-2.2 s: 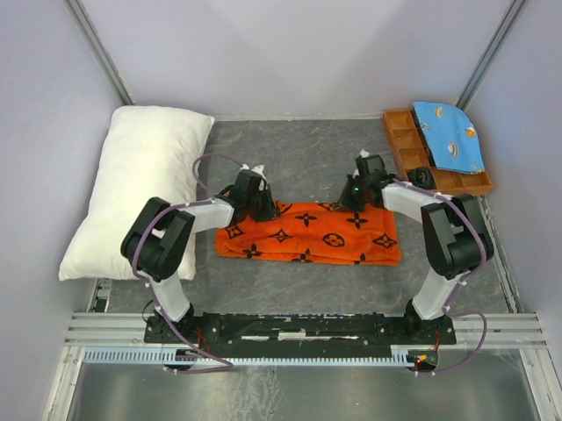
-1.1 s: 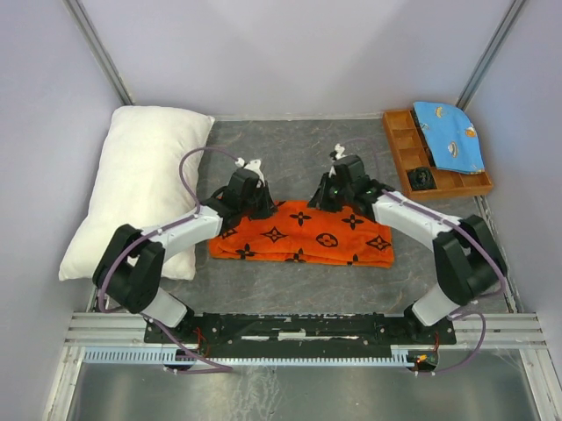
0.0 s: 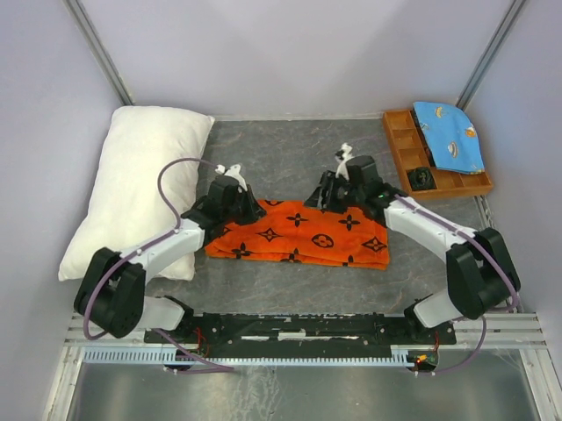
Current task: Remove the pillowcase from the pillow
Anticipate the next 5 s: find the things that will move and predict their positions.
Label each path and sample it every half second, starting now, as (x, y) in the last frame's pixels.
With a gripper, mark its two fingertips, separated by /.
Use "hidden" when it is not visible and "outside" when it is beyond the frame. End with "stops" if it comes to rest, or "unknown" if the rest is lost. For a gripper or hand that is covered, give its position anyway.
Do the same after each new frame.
orange patterned pillowcase: (297, 232) (309, 231) (313, 231) (313, 231) (313, 231) (297, 231) (286, 228) (281, 224) (287, 221) (293, 223) (293, 224)
robot's left gripper: (265, 212)/(265, 212) (248, 242)/(248, 242) (222, 232)/(239, 222) (214, 235)/(236, 223) (233, 237)/(254, 226) (235, 232)/(235, 232) (198, 197)/(198, 197) (248, 193)/(248, 193) (277, 203)/(277, 203) (294, 219)/(295, 220) (307, 229)/(334, 243)
robot's right gripper: (306, 204)/(317, 206) (335, 218)/(348, 229) (347, 206)/(365, 215) (339, 208)/(358, 215) (333, 209)/(350, 215) (332, 209)/(349, 215) (342, 213)/(360, 220) (351, 217)/(370, 226) (354, 228)/(372, 240) stops

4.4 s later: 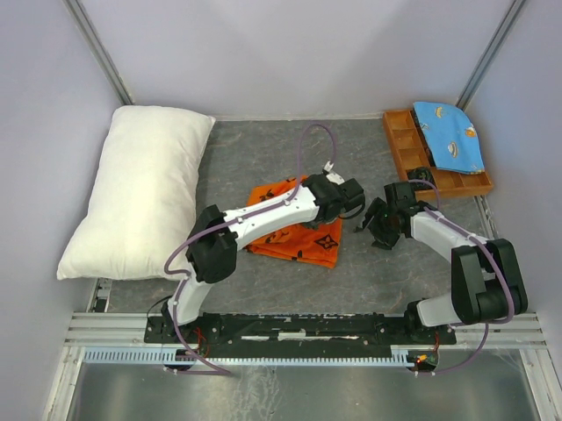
robot's left gripper: (294, 218)/(294, 218) (303, 227)/(330, 241) (278, 206)/(292, 207) (270, 226)/(282, 226) (266, 222)/(278, 222) (264, 222)/(276, 222) (262, 221)/(273, 221) (259, 222)/(270, 221) (246, 215)/(258, 215) (243, 211)/(255, 211) (247, 213)/(259, 213)
robot's right gripper: (355, 231)/(372, 243) (354, 230)/(371, 243) (339, 212)/(359, 219) (304, 223)/(328, 225) (293, 223)/(315, 227) (297, 221)/(317, 223) (297, 225)/(318, 226) (293, 224)/(307, 224) (296, 219)/(296, 219) (324, 229)/(324, 229) (326, 243)/(326, 243)

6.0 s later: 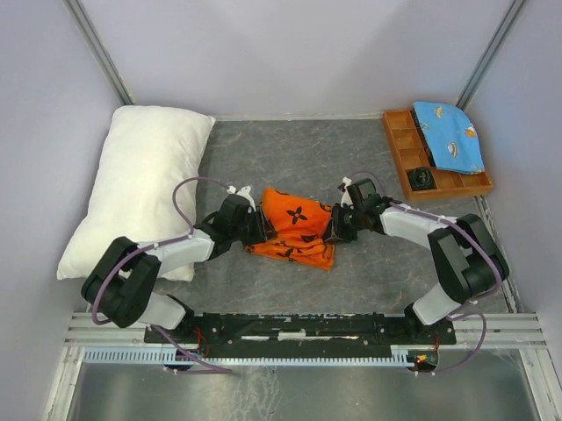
orange patterned pillowcase: (294, 228) (294, 229) (294, 230) (294, 229) (294, 233) (299, 234) (294, 231) (285, 228) (278, 225) (271, 225) (229, 224)
robot's left gripper: (268, 235)/(275, 234) (281, 189)/(282, 189) (279, 203)/(279, 203) (275, 190)/(275, 190) (270, 246)/(270, 246) (289, 240)/(289, 240) (265, 278)/(265, 278) (262, 242)/(262, 242) (223, 200)/(227, 199) (193, 165)/(223, 156) (183, 164)/(213, 156)
robot's right gripper: (321, 241)/(324, 242) (316, 196)/(316, 196) (315, 215)/(315, 215) (303, 201)/(303, 201) (314, 261)/(314, 261) (306, 177)/(307, 177) (325, 192)/(325, 192) (326, 214)/(326, 214) (322, 221)/(324, 221) (313, 228)/(325, 226) (259, 237)/(281, 232)

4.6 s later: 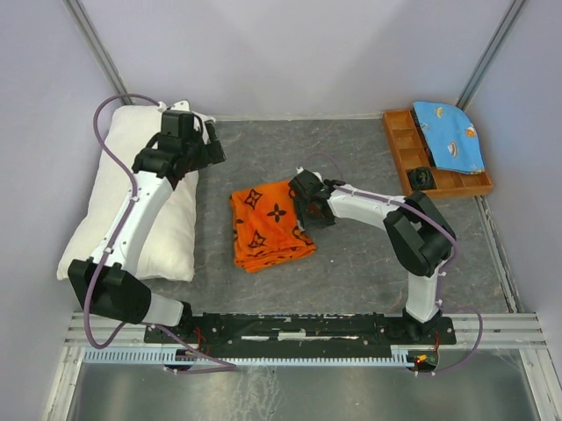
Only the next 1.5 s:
orange patterned pillowcase: (270, 225) (222, 224) stops
robot's left gripper: (190, 163)/(220, 154) (182, 164)/(212, 155) (186, 125)/(215, 116) (201, 144)/(227, 138)
robot's right gripper: (303, 230)/(320, 226) (253, 234)/(275, 230) (276, 213)/(304, 209) (293, 159)/(319, 159)

